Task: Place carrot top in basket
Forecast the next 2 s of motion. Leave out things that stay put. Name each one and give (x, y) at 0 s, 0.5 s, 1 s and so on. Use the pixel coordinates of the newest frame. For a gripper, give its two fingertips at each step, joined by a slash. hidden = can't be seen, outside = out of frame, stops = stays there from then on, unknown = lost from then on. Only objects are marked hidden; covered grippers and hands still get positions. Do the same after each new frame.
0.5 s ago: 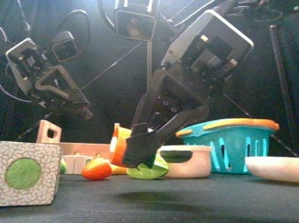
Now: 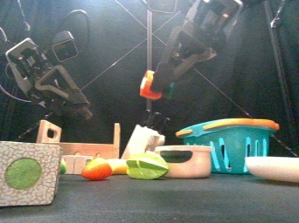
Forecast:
orange toy carrot top: (155, 86) (184, 85) (224, 108) (228, 148) (241, 163)
left gripper: (91, 116)/(87, 118) (97, 108)/(93, 110) (97, 108)/(93, 110) (96, 112)/(92, 114) (97, 113)/(92, 115)
right gripper: (152, 90)/(154, 94) (182, 87)/(186, 88) (221, 110)/(227, 112) (223, 125)/(236, 126) (223, 128)/(239, 129)

